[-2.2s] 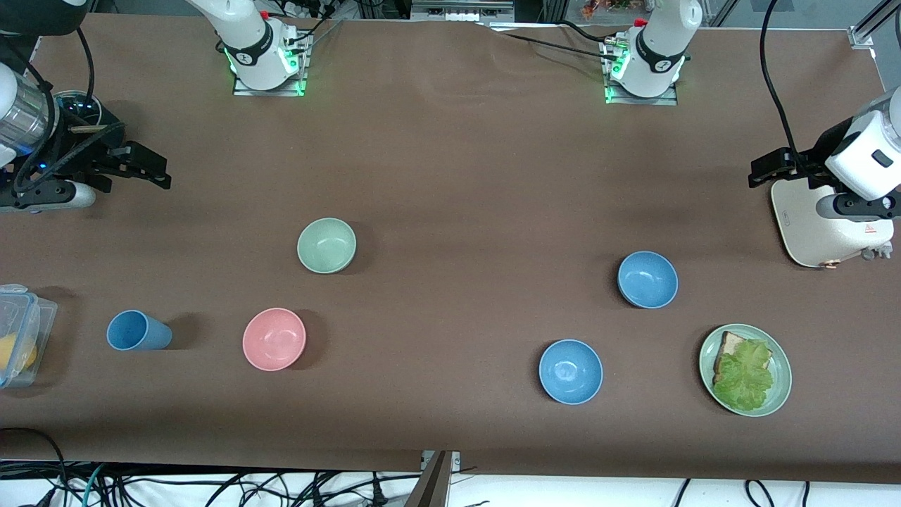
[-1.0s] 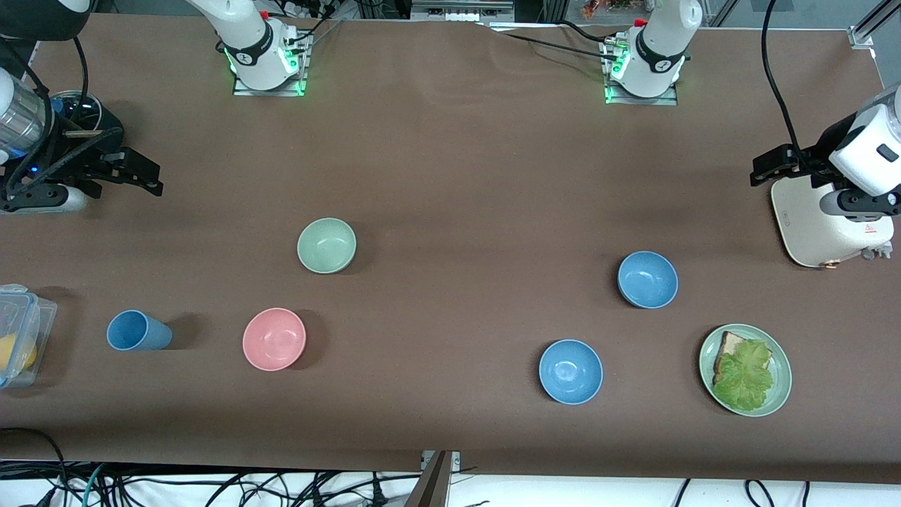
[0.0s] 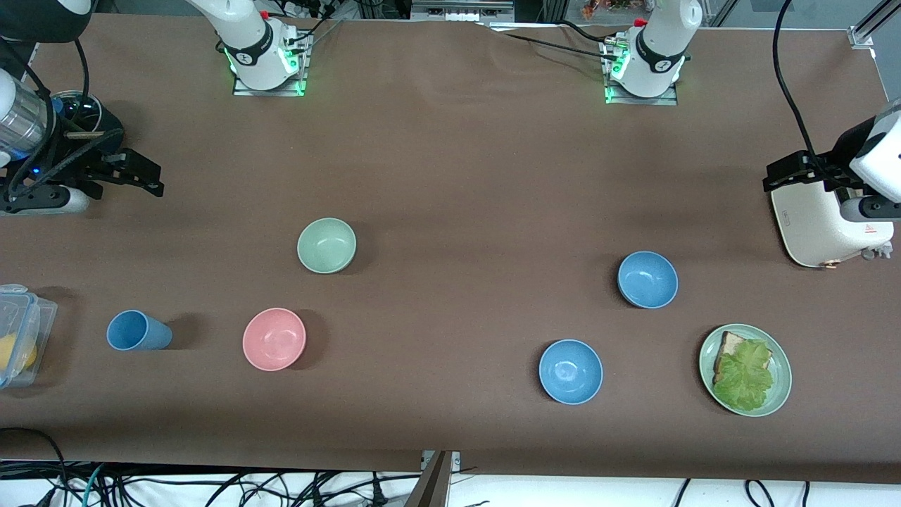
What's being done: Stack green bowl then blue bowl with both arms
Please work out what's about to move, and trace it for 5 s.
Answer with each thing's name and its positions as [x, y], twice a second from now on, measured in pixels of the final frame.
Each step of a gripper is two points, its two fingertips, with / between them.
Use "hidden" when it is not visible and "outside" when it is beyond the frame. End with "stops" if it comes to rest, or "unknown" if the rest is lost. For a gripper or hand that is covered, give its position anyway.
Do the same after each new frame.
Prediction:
green bowl: [327, 245] [327, 245] [327, 245] [327, 245] [327, 245] [327, 245] [329, 243] [343, 239] [380, 242] [429, 250] [473, 258]
robot's right gripper: [104, 194]/[159, 191] [129, 196]/[183, 190] [132, 196]/[186, 187] [188, 228]/[234, 220] [250, 245]/[289, 238] [271, 241]/[307, 235] [298, 241]/[323, 238] [311, 243]/[313, 243] [361, 245]/[362, 245] [448, 248]/[450, 248] [439, 260]/[452, 260]

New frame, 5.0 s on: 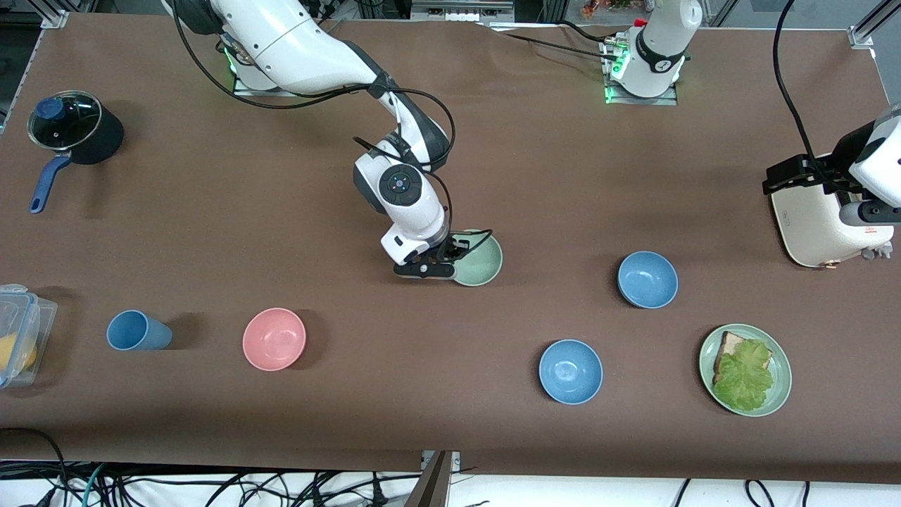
robot's left gripper: [766, 188]/[821, 187] [763, 191]/[818, 190] [763, 192]/[817, 191] [763, 192]/[817, 191] [763, 192]/[817, 191] [762, 193]/[816, 193] [771, 194]/[827, 193] [772, 194]/[827, 193] [772, 194]/[827, 193] [772, 195]/[827, 193] [742, 229]/[793, 229]
robot's right gripper: [441, 259]/[451, 259] [371, 273]/[412, 275] [195, 222]/[246, 221] [133, 188]/[185, 186] [117, 185]/[169, 185] [112, 183]/[165, 183] [99, 184]/[155, 184] stops

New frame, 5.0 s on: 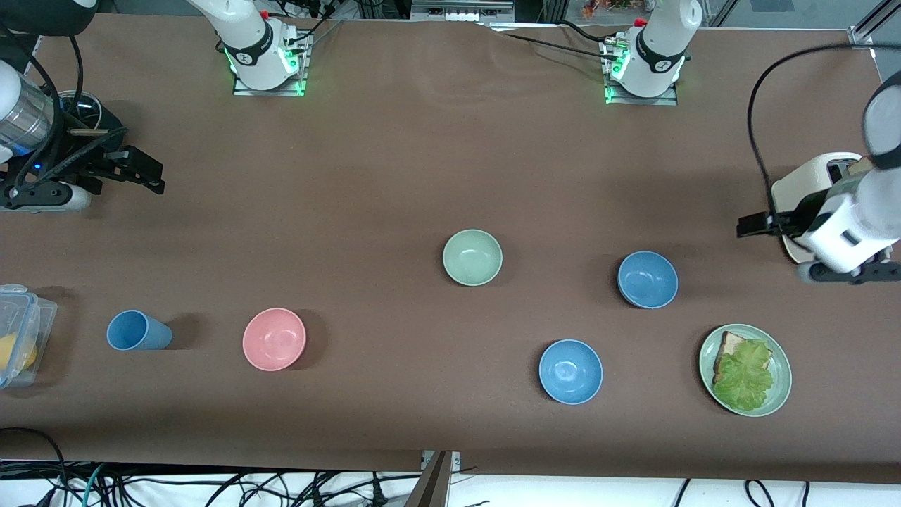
blue bowl: [648, 279] [648, 279] [648, 279] [648, 279] [652, 273] [568, 256] [492, 246] [477, 248] stops
robot's left gripper: [738, 232]/[789, 232] [691, 270]/[733, 271] [663, 277]/[699, 280] [666, 276]/[677, 276] [676, 275]/[678, 275] [614, 260]/[616, 261] [511, 246]/[514, 247] [503, 255]/[505, 255] [493, 254]/[516, 256] [528, 257]/[572, 257] [622, 232]/[671, 231]

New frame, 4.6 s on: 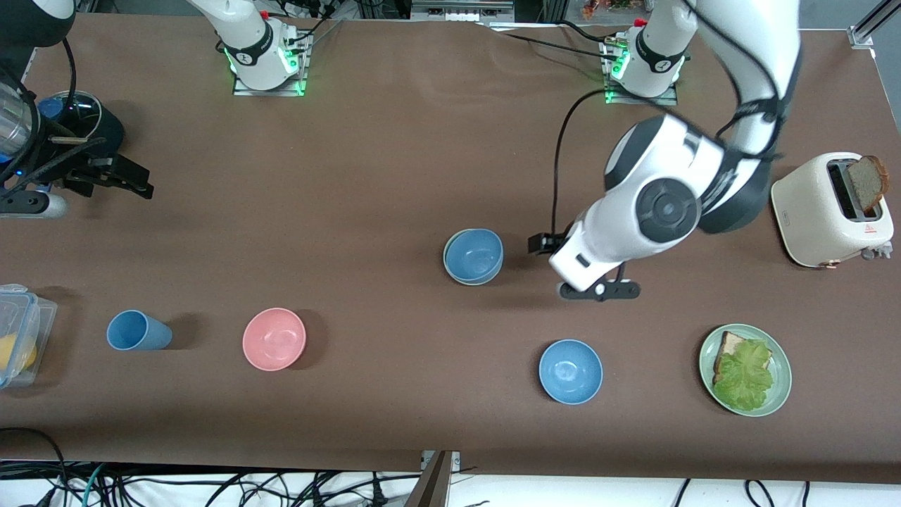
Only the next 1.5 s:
robot's left gripper: [538, 249]/[583, 249] [646, 229]/[696, 228] [706, 172]/[760, 171] [715, 176]/[767, 173]

